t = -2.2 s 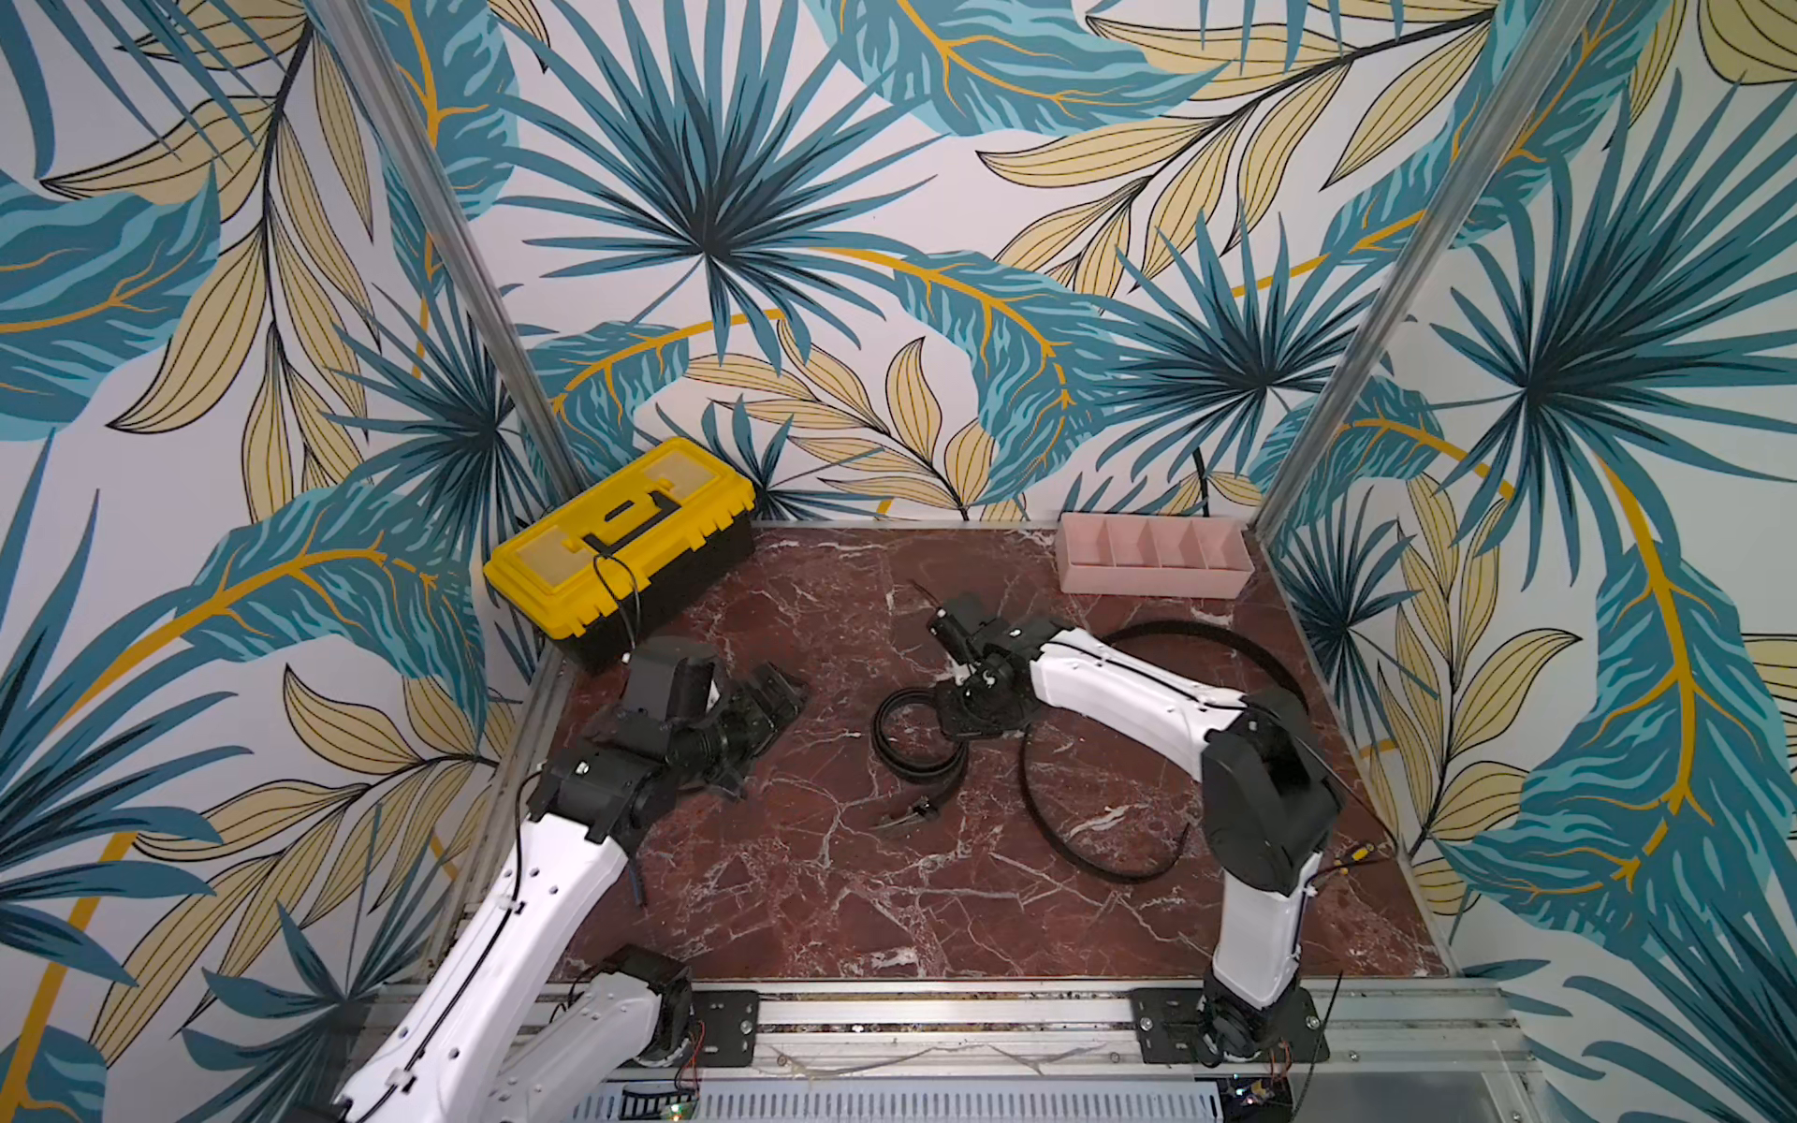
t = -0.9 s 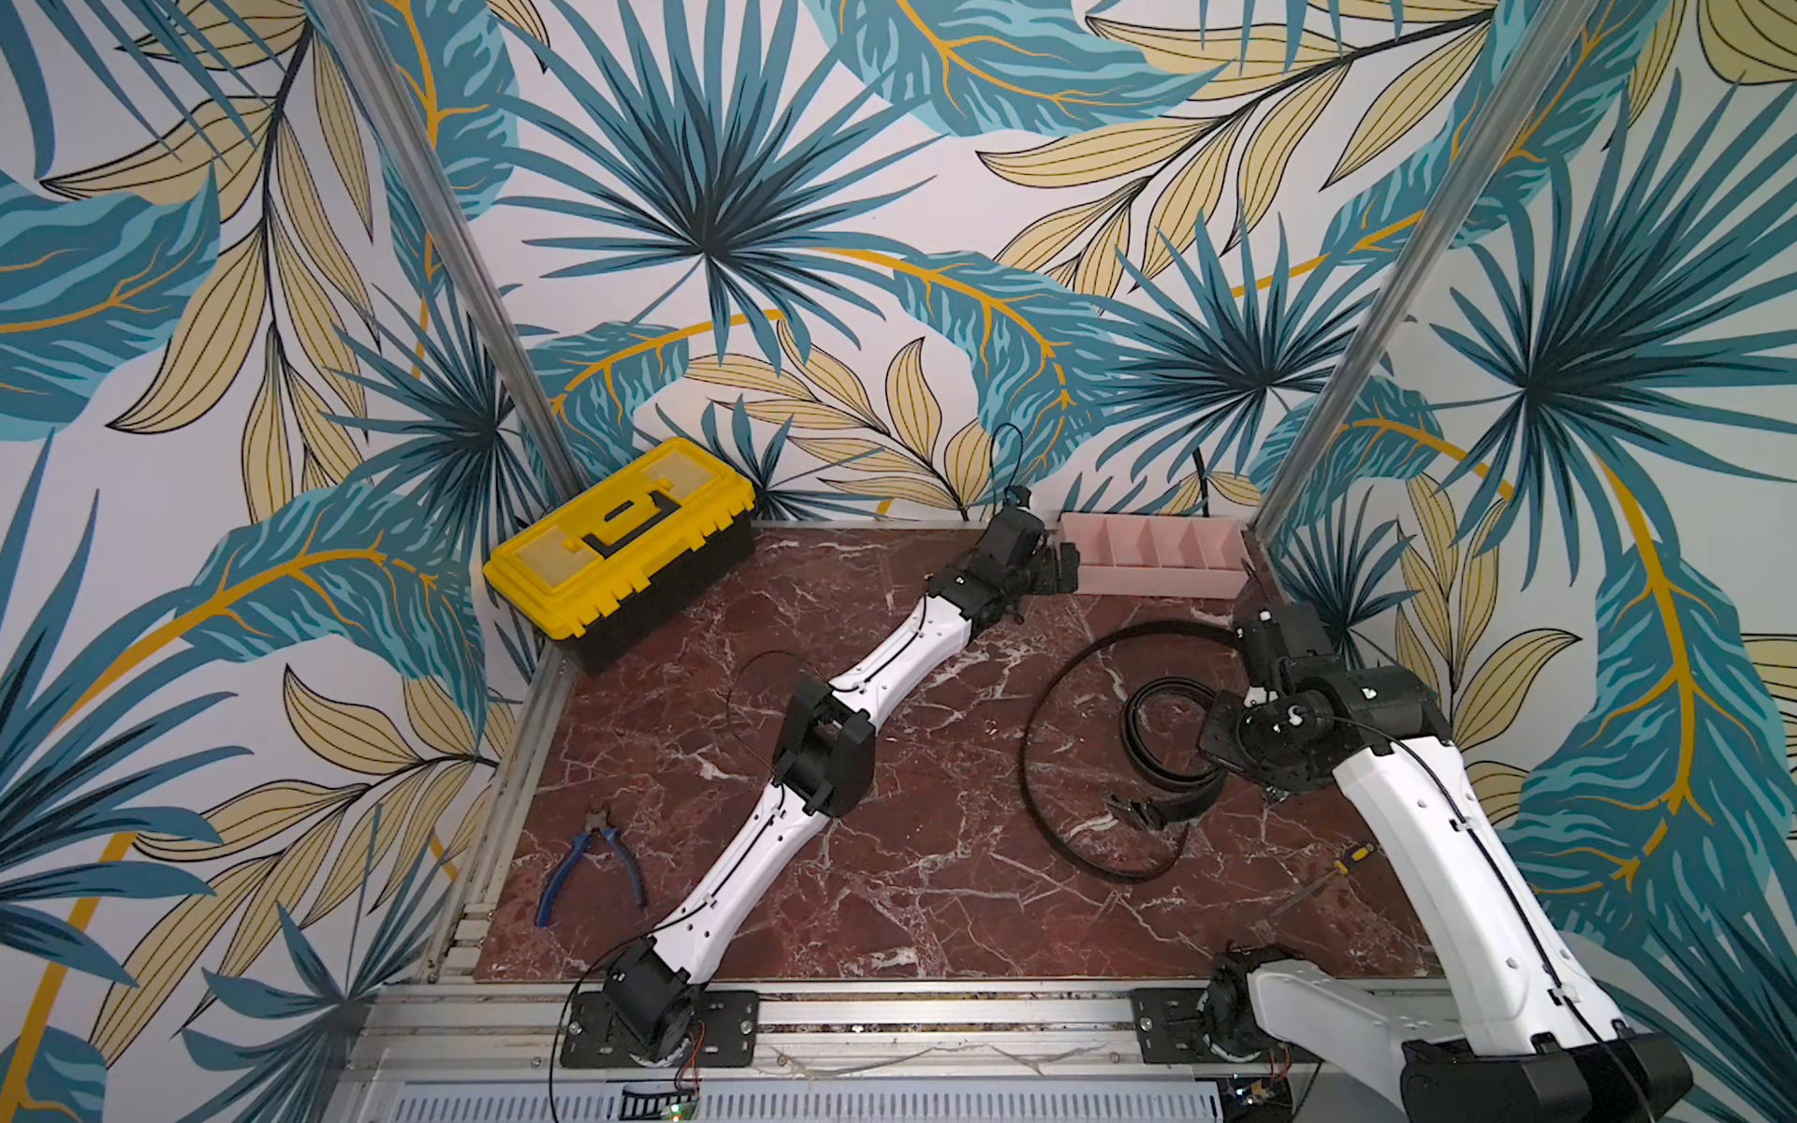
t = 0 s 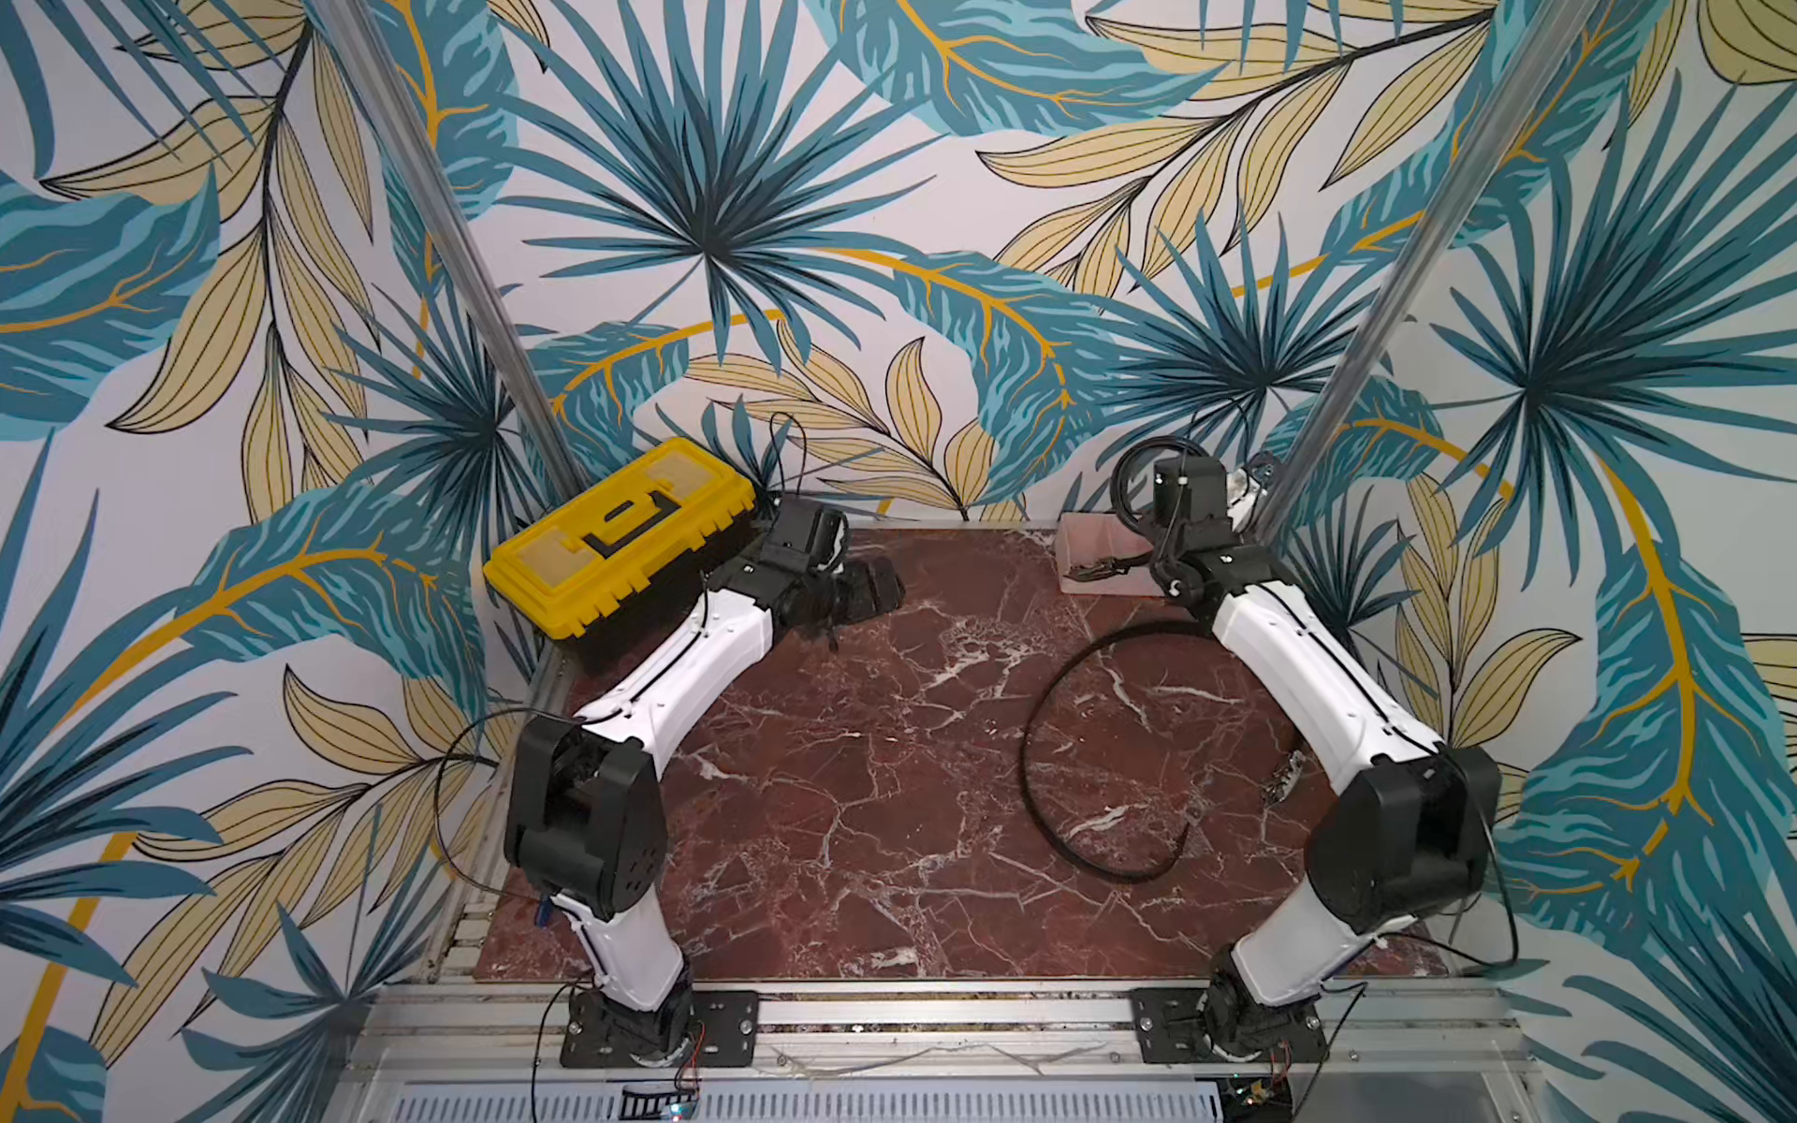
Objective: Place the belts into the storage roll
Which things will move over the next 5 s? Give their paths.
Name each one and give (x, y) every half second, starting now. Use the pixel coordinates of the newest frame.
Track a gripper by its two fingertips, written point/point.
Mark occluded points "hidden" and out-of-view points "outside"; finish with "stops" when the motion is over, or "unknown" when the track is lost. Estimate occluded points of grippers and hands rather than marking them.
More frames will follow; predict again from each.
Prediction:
coiled black belt: (1146, 500) (1150, 440) (1140, 431) (1121, 456) (1106, 476) (1098, 489) (1098, 508) (1105, 521) (1117, 541) (1108, 548) (1093, 552)
robot's left gripper: (840, 611)/(901, 589) (790, 664)/(852, 637) (756, 676)/(815, 642) (751, 695)/(809, 658) (749, 712)/(807, 675) (744, 734)/(803, 696) (738, 766)/(798, 728) (742, 766)/(800, 728) stops
robot's right gripper: (1192, 511)/(1199, 517) (1159, 456)/(1165, 462) (1167, 439)/(1172, 445) (1148, 471)/(1153, 477) (1128, 489)/(1133, 495) (1121, 500)/(1127, 505) (1120, 518)/(1125, 521) (1129, 531)/(1134, 534) (1144, 562)/(1150, 564) (1124, 554)/(1130, 555) (1115, 571)/(1121, 571)

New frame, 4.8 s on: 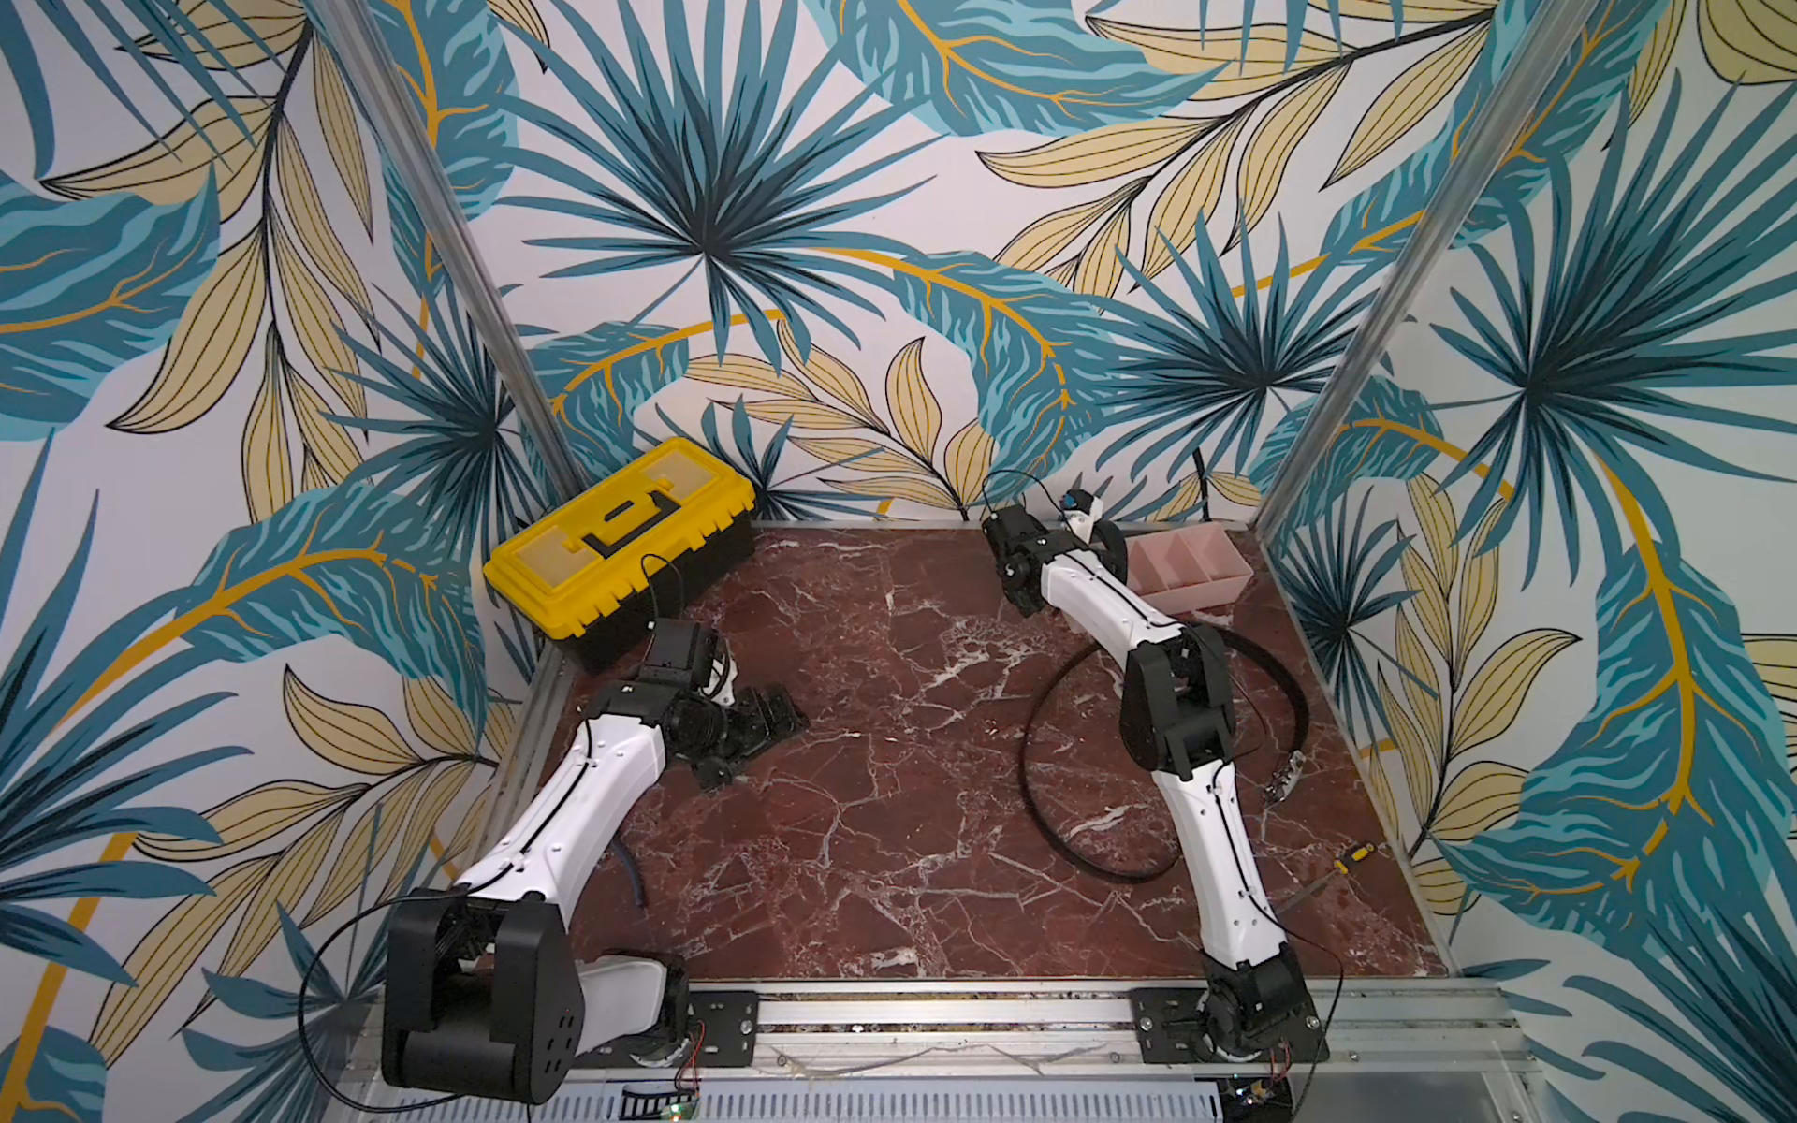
long dark belt with silver buckle: (1162, 750) (1162, 750) (1162, 750) (1162, 750) (1162, 750) (1162, 750) (1162, 750) (1162, 750) (1138, 755) (1091, 765) (1013, 776)
robot's left gripper: (749, 762)/(806, 722) (747, 748)/(801, 708) (747, 747)/(801, 707) (745, 745)/(798, 705) (742, 745)/(796, 706) (738, 746)/(791, 705) (887, 711)/(949, 688) (982, 759)/(1052, 753) (989, 778)/(1025, 783) (876, 793)/(890, 797) (741, 783)/(751, 785)
robot's right gripper: (1117, 566)/(1123, 566) (1105, 568)/(1112, 568) (1100, 572)/(1107, 572) (1084, 587)/(1104, 588) (1085, 577)/(1117, 582) (1032, 568)/(1101, 577) (1132, 669)/(1209, 697) (1179, 695)/(1255, 742) (1183, 727)/(1259, 777) (1174, 731)/(1247, 780) (1121, 682)/(1193, 713)

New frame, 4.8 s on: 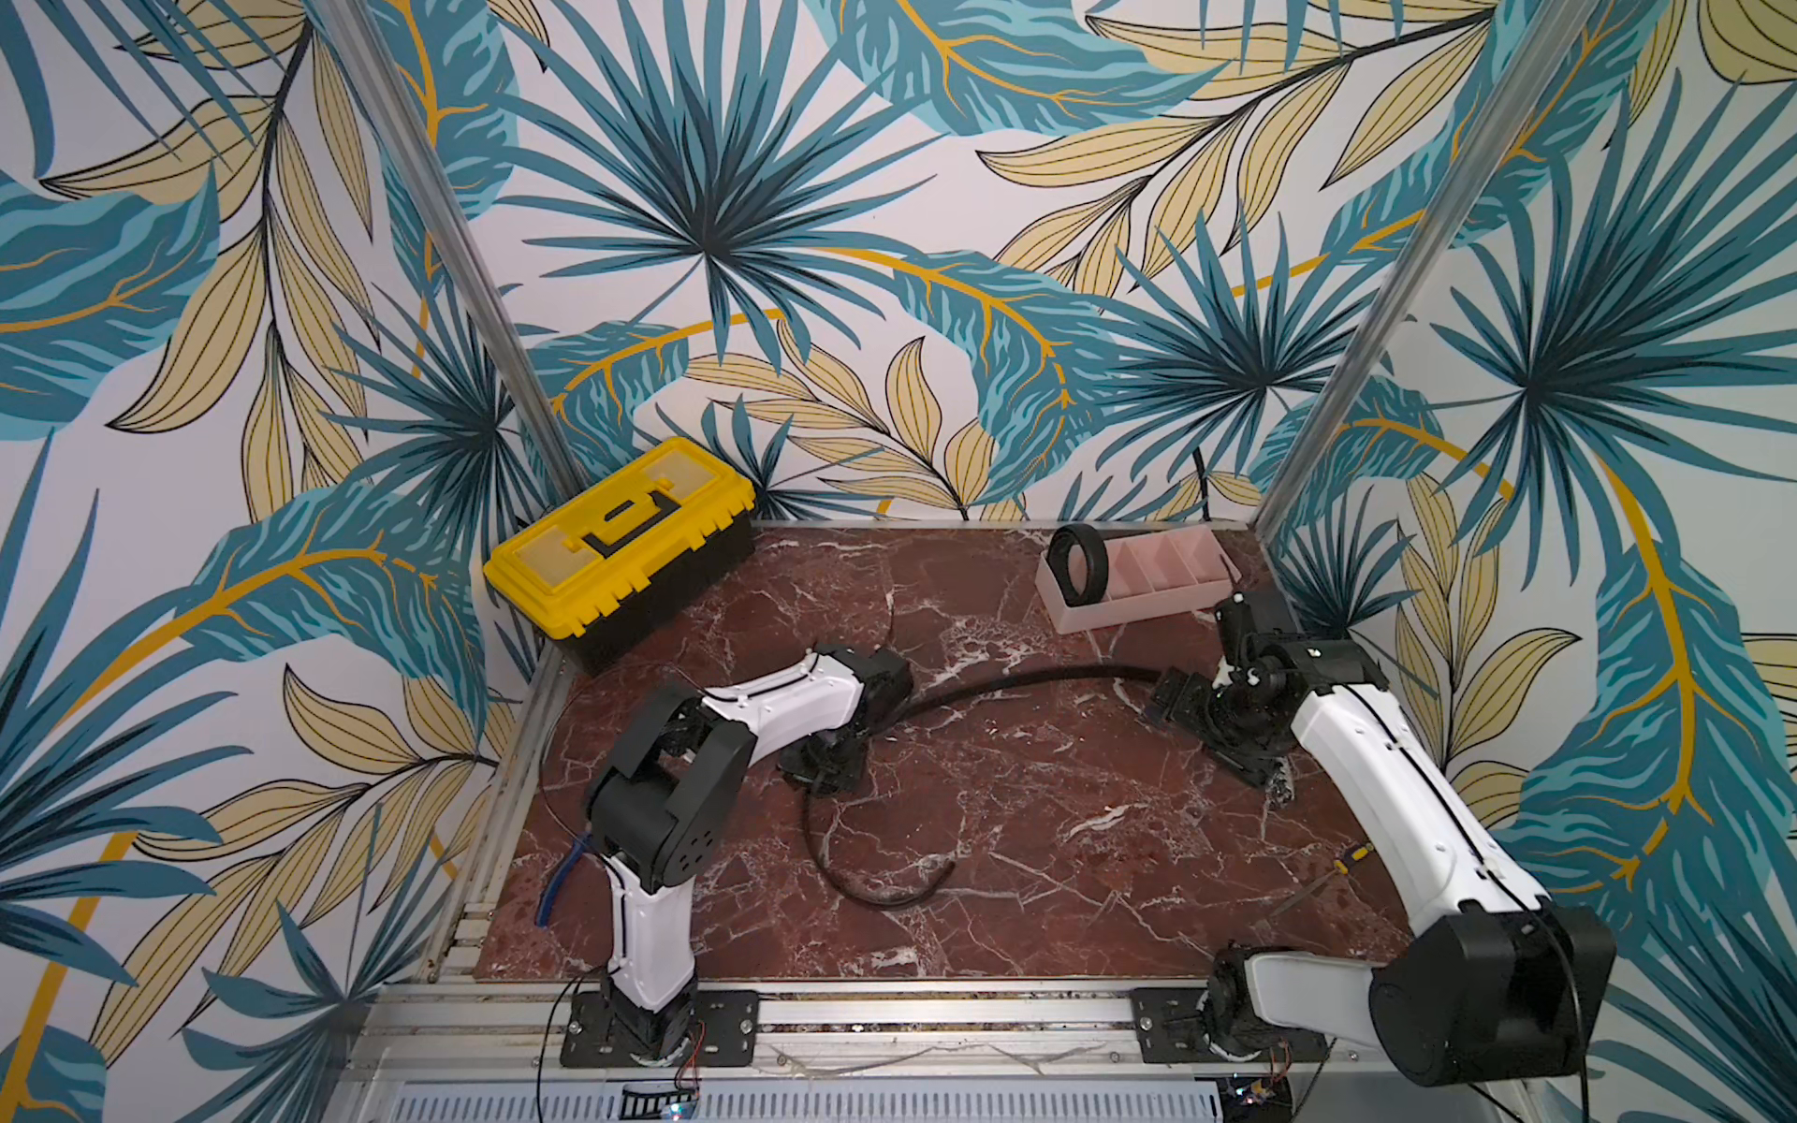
long dark belt with silver buckle: (1042, 778) (980, 775) (966, 755) (952, 736) (935, 747) (931, 743) (936, 745) (960, 751) stops
robot's left gripper: (795, 790)/(808, 794) (720, 774)/(728, 774) (724, 749)/(766, 738) (785, 726)/(853, 740) (833, 765)/(882, 800) (854, 814)/(879, 842) (896, 795)/(898, 795) (960, 755)/(962, 752) (947, 754)/(987, 721) (963, 798)/(1015, 791) (972, 806)/(997, 804)
robot's right gripper: (1147, 719)/(1216, 764) (1099, 664)/(1170, 670) (1087, 697)/(1135, 683) (1095, 723)/(1106, 722) (1092, 759)/(1103, 764) (1085, 752)/(1096, 759) (1094, 763)/(1102, 770) (1088, 779)/(1105, 792) (1080, 743)/(1102, 758) (1094, 717)/(1121, 736) (1086, 710)/(1111, 723)

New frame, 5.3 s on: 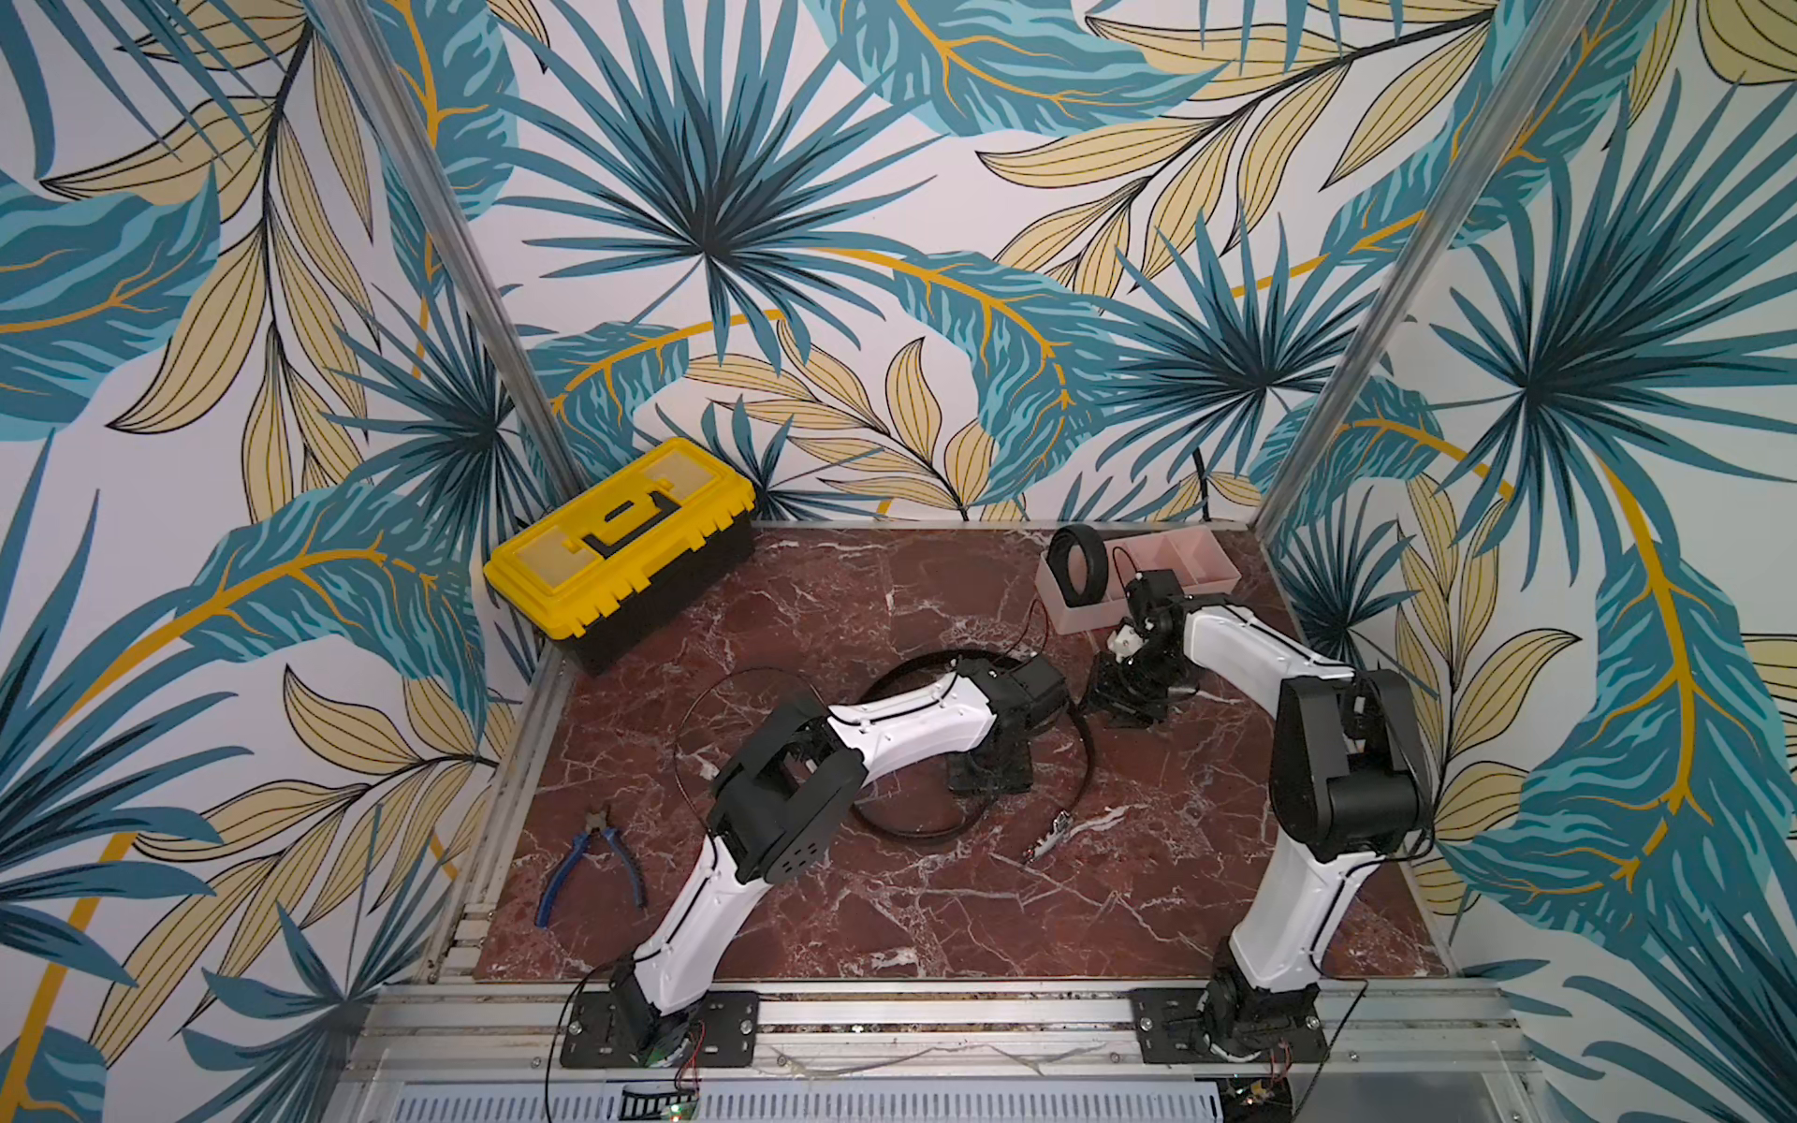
long dark belt with silver buckle: (969, 752) (963, 749) (958, 751) (955, 773) (926, 801) (893, 806) (881, 800) (877, 795) (876, 792) (871, 785) (880, 775)
robot's left gripper: (971, 791)/(1007, 788) (980, 776)/(985, 775) (929, 775)/(931, 774) (913, 753)/(915, 751) (924, 734)/(925, 732) (930, 722)/(931, 720) (910, 740)/(910, 738) (910, 741)/(910, 739) (911, 741)/(911, 739) (907, 737)/(909, 731) (857, 701)/(904, 668)
robot's right gripper: (1079, 712)/(1105, 723) (1060, 709)/(1091, 719) (1079, 726)/(1082, 727) (1075, 815)/(1077, 817) (998, 860)/(1001, 862) (938, 849)/(941, 850) (929, 838)/(932, 841) (954, 816)/(990, 835) (932, 759)/(964, 775) (939, 766)/(946, 770) (946, 756)/(952, 758)

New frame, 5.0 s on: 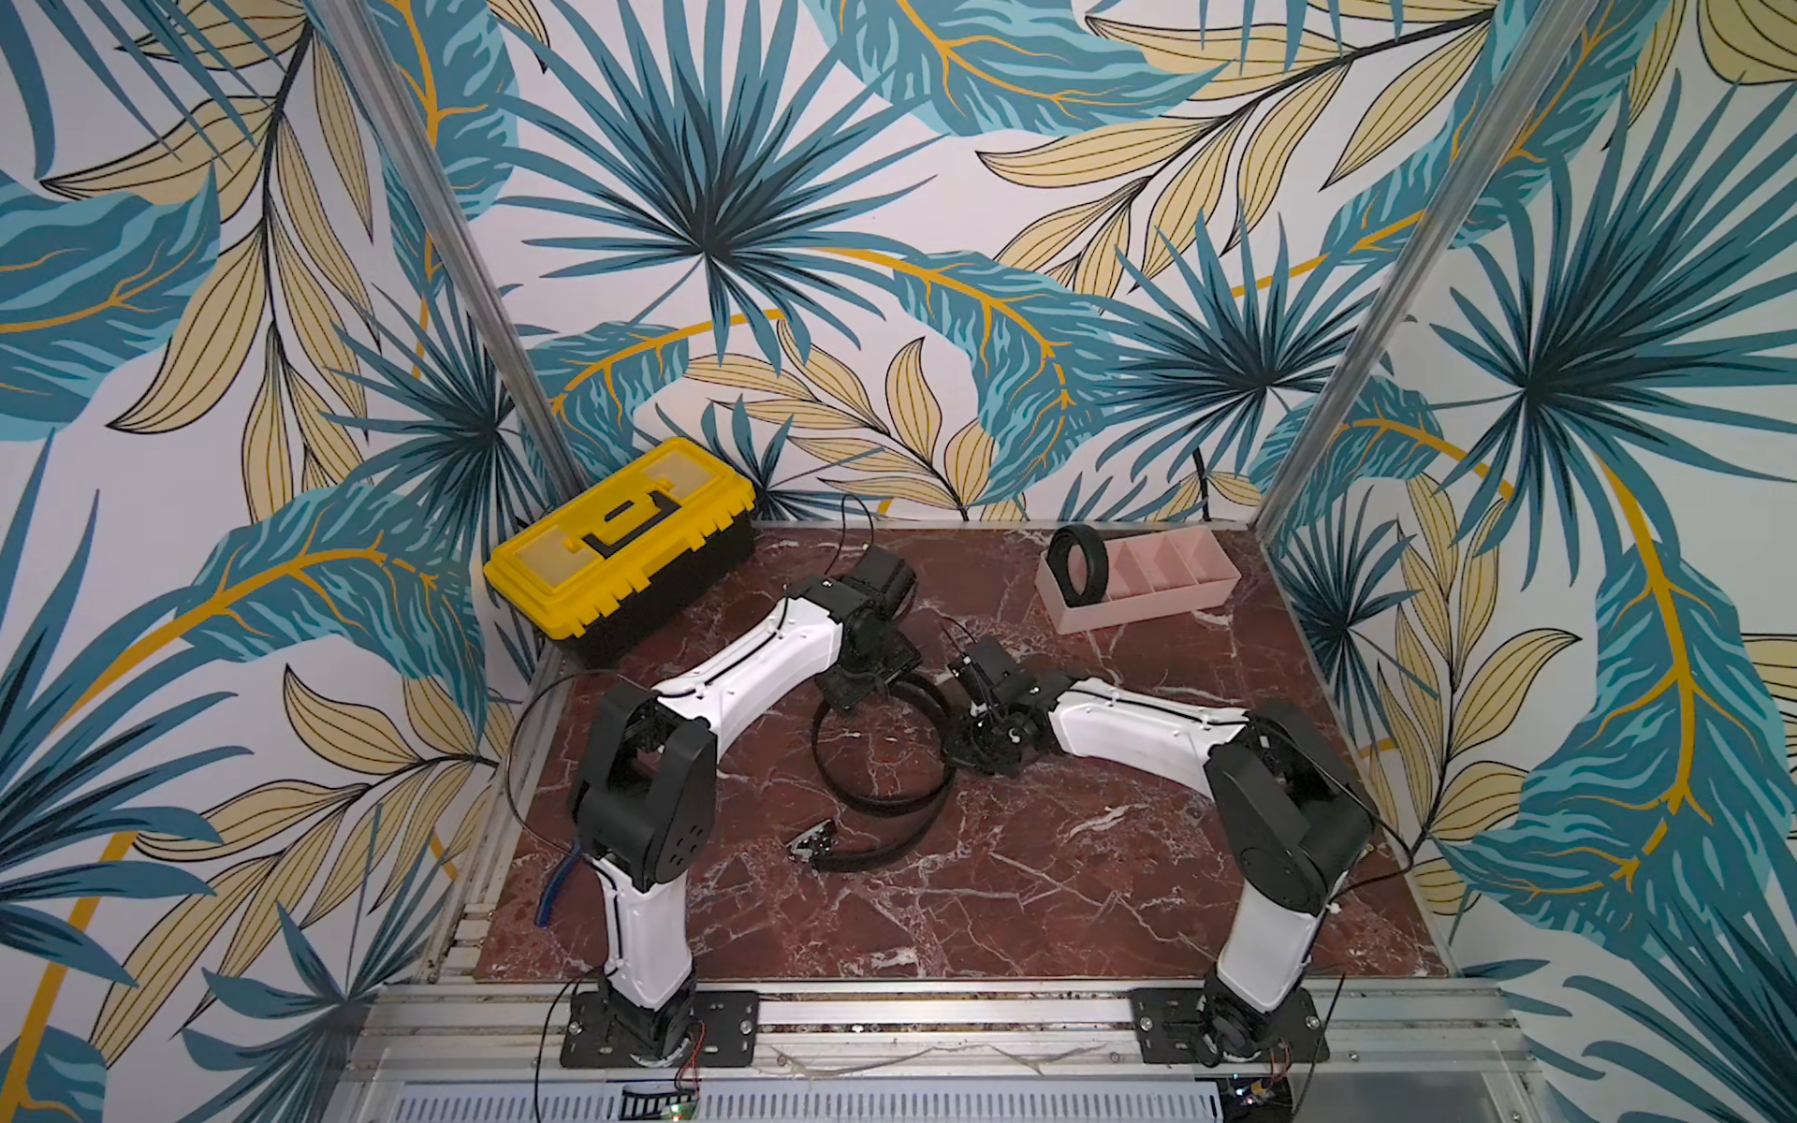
long dark belt with silver buckle: (879, 775) (893, 783) (940, 791) stops
robot's left gripper: (859, 706)/(903, 671) (811, 710)/(867, 702) (850, 712)/(903, 725) (917, 706)/(941, 733) (927, 721)/(946, 747) (921, 728)/(939, 752) (903, 722)/(924, 746) (893, 747)/(914, 769) (897, 731)/(922, 753) (933, 730)/(949, 749) (948, 745)/(949, 746)
robot's right gripper: (947, 758)/(953, 760) (959, 759)/(965, 758) (1001, 761)/(1006, 758) stops

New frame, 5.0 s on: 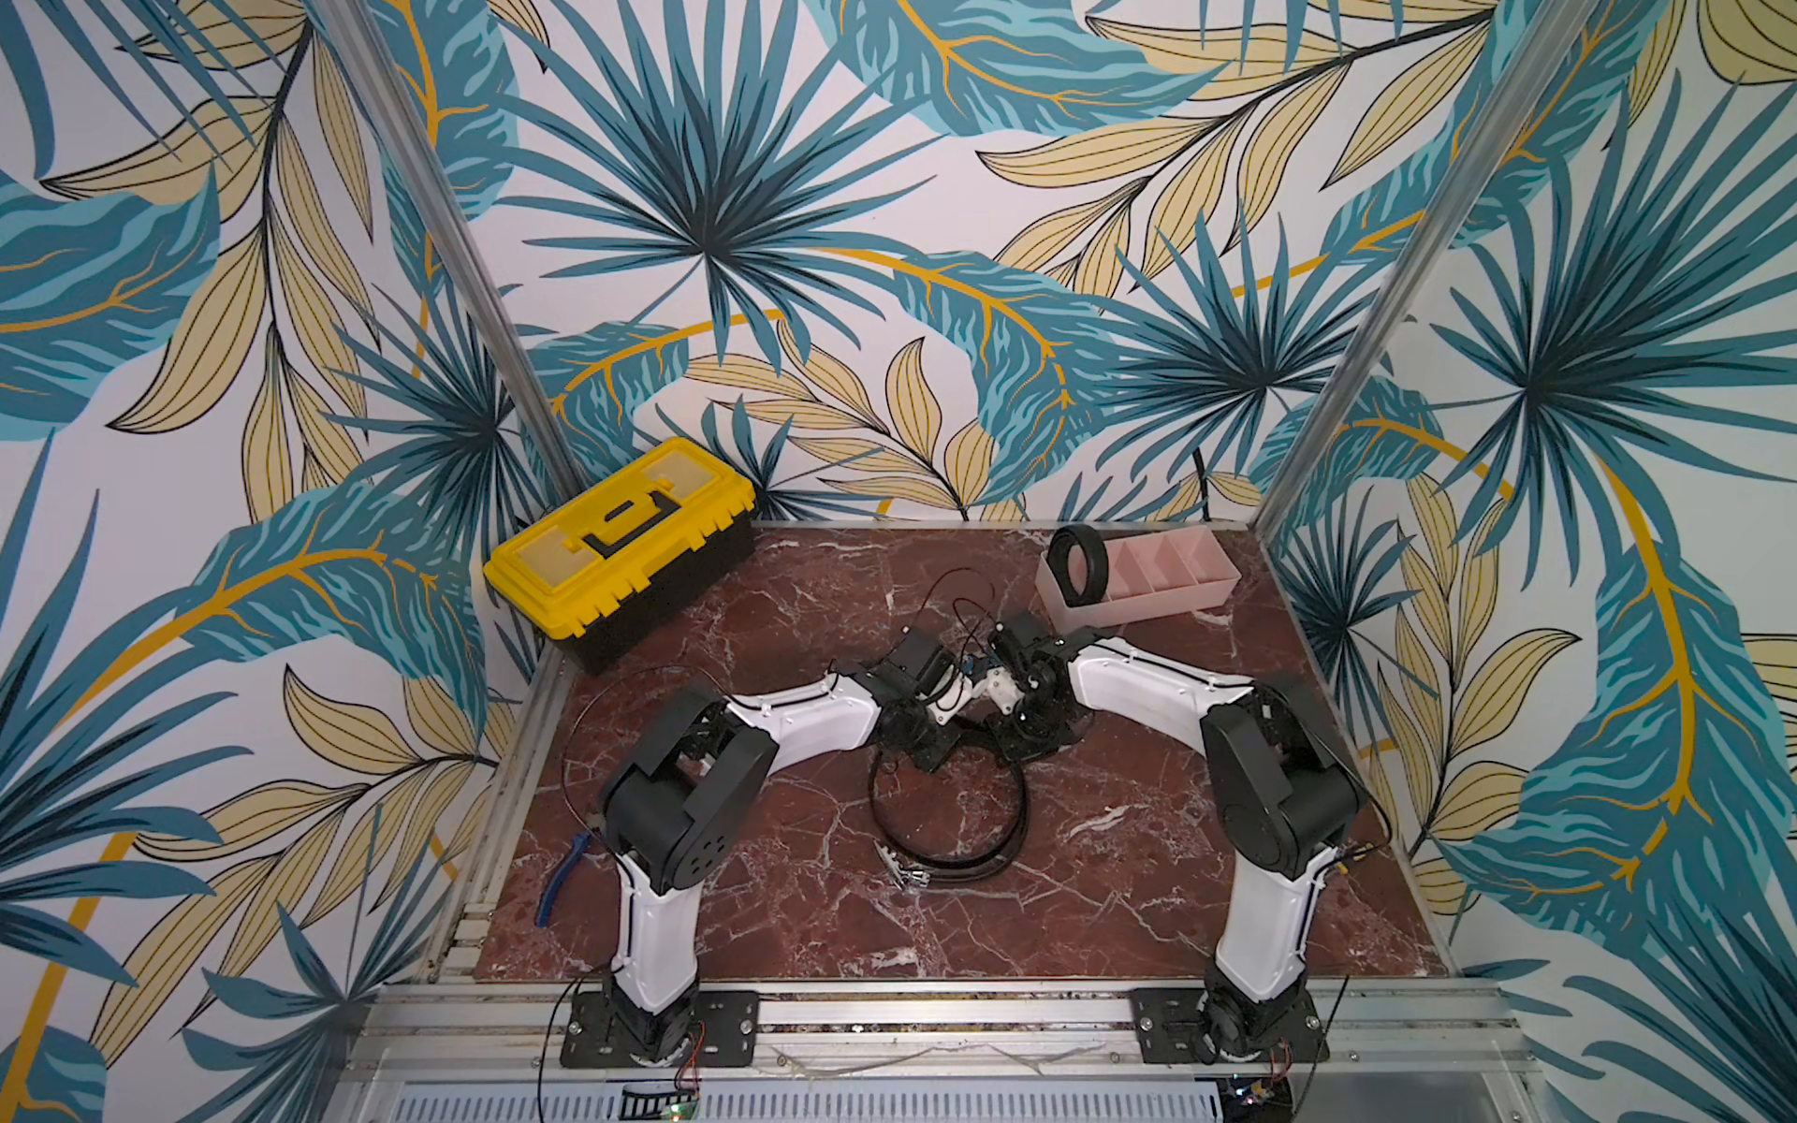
long dark belt with silver buckle: (949, 795) (943, 795) (941, 792) (941, 784) (936, 783) (931, 784) (921, 788) stops
robot's left gripper: (948, 745)/(949, 746) (903, 728)/(905, 729) (887, 745)/(888, 744) (904, 751)/(905, 750) (902, 755)/(903, 754) (892, 775)/(893, 774) (864, 797)/(865, 796) (864, 796)/(866, 795) (866, 796)/(868, 795) (879, 791)/(880, 790) (883, 792)/(884, 791)
robot's right gripper: (999, 765)/(1011, 761) (991, 763)/(1007, 761) (985, 760)/(1002, 763) (992, 760)/(1016, 764) (976, 742)/(997, 732) (951, 744)/(966, 732) (915, 790)/(927, 776) (899, 800)/(908, 785) stops

